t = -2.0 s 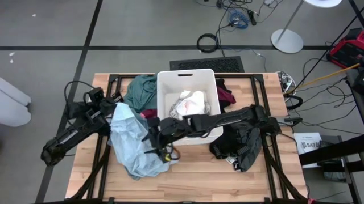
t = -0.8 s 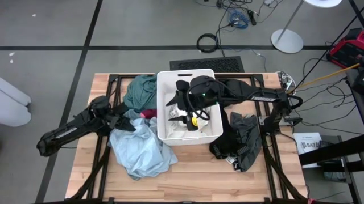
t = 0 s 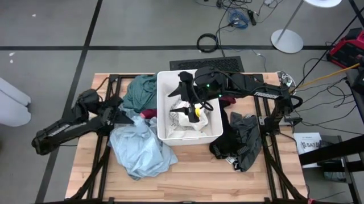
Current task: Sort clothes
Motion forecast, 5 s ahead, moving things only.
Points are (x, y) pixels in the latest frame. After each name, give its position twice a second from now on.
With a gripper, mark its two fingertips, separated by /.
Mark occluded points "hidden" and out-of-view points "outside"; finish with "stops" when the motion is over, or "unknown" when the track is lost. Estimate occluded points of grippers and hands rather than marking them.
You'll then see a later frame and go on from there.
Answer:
light blue shirt: (141, 148) (141, 147) (141, 148) (146, 158) (154, 173) stops
blue-grey garment: (133, 124) (133, 124) (133, 125) (130, 134) (127, 150) (129, 147) stops
maroon sock: (149, 114) (149, 114) (149, 114) (151, 120) (152, 134) stops
robot's left gripper: (135, 123)/(133, 123) (129, 112)/(131, 114) (130, 120)/(133, 122) (138, 135)/(140, 138) (144, 152)/(146, 155) (132, 129)/(135, 132) (130, 103)/(133, 106) (138, 92)/(142, 94) (141, 77)/(144, 78) (150, 86)/(153, 87) (152, 92)/(154, 94)
robot's right gripper: (171, 110)/(169, 97) (176, 113)/(174, 101) (181, 117)/(179, 105) (183, 118)/(181, 106) (192, 125)/(189, 114) (202, 105)/(200, 92) (202, 99)/(203, 88) (203, 92)/(205, 82) (208, 56)/(215, 48) (223, 62)/(231, 61) (226, 56)/(233, 56)

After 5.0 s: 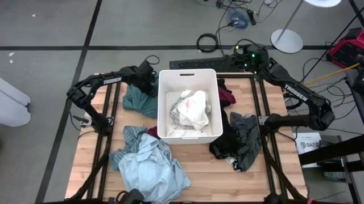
teal shirt: (142, 97) (139, 103) (139, 103) (139, 92) (134, 91) (134, 88) (133, 100) (136, 106) (141, 110) (143, 110) (144, 108)
robot's left gripper: (152, 92)/(154, 94) (146, 104)/(146, 105) (142, 90)/(142, 90) (126, 60)/(126, 60) (113, 52)/(113, 52) (117, 49)/(117, 49) (111, 68)/(111, 68) (125, 68)/(125, 68) (134, 71)/(134, 71) (134, 78)/(134, 78) (143, 74)/(143, 74)
robot's right gripper: (226, 56)/(233, 56) (229, 51)/(236, 51) (228, 51)/(235, 51) (226, 50)/(233, 49) (223, 47)/(230, 45) (215, 54)/(217, 49) (198, 67)/(197, 61) (160, 80)/(162, 71) (143, 89)/(143, 77) (155, 101)/(152, 91) (146, 96)/(144, 85)

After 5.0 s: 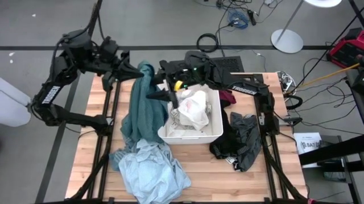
teal shirt: (144, 108) (144, 110) (145, 111) (192, 115) (266, 118) (220, 118) (236, 129) (243, 139) (222, 154) (216, 164) (217, 168)
robot's left gripper: (143, 74)/(143, 74) (143, 83)/(142, 84) (134, 96)/(131, 101) (118, 73)/(116, 81) (120, 63)/(119, 71) (127, 61)/(127, 68) (128, 58)/(129, 65) (129, 58)/(130, 65) (132, 58)/(133, 65) (138, 57)/(139, 64) (140, 58)/(141, 64)
robot's right gripper: (146, 96)/(144, 85) (142, 93)/(142, 92) (145, 90)/(145, 90) (212, 89)/(212, 89) (286, 72)/(286, 72) (229, 98)/(229, 98) (254, 108)/(254, 108) (275, 100)/(275, 100) (234, 127)/(234, 127) (226, 170)/(226, 170) (238, 182)/(238, 181)

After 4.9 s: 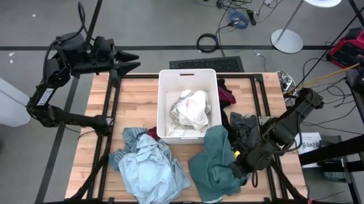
teal shirt: (216, 166) (220, 176) stops
white bin of white laundry: (189, 107) (189, 107) (189, 107) (189, 107) (189, 107) (185, 104) (174, 99) (165, 97) (157, 94) (151, 93) (151, 93)
maroon sock: (152, 133) (152, 133) (152, 133) (152, 133) (152, 133) (150, 133) (146, 132) (142, 132) (138, 131) stops
robot's left gripper: (140, 57)/(141, 64) (140, 58)/(141, 64) (140, 59)/(141, 66) (151, 75)/(152, 80) (150, 72)/(153, 77) (148, 73)/(151, 77) (148, 73)/(151, 77) (146, 69)/(150, 73) (146, 77)/(150, 80) (152, 80)/(156, 84) (146, 103)/(150, 108)
robot's right gripper: (233, 177)/(233, 177) (238, 181)/(238, 180) (230, 169)/(236, 166) (224, 121)/(231, 120) (235, 118)/(235, 118) (217, 122)/(217, 122) (200, 108)/(200, 108) (182, 100)/(182, 100) (185, 94)/(185, 94) (207, 87)/(207, 87) (213, 87)/(213, 87)

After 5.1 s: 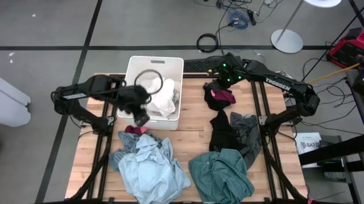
robot's left gripper: (143, 113)/(147, 118) (129, 137)/(134, 142) (133, 139)/(138, 141) (136, 137)/(141, 139) (133, 130)/(139, 132) (138, 136)/(144, 137) (137, 134)/(145, 136) (137, 133)/(145, 136) (141, 132)/(141, 133) (135, 143)/(135, 143) (126, 163)/(127, 163)

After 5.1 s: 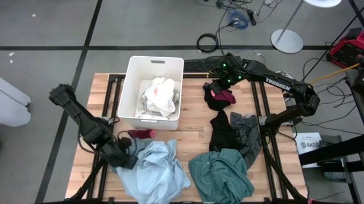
blue-grey garment: (129, 152) (129, 144) (129, 145) (129, 145) (129, 146) (130, 154) stops
maroon sock: (141, 134) (144, 134) (144, 134) (144, 134) (144, 135) (147, 139) stops
robot's left gripper: (127, 167)/(128, 168) (139, 159)/(141, 161) (138, 133)/(142, 135) (126, 127)/(127, 127) (119, 126)/(119, 126) (142, 151)/(142, 151) (136, 154)/(136, 154) (132, 142)/(133, 142) (143, 130)/(144, 131) (142, 130)/(149, 131) (142, 131)/(148, 133)

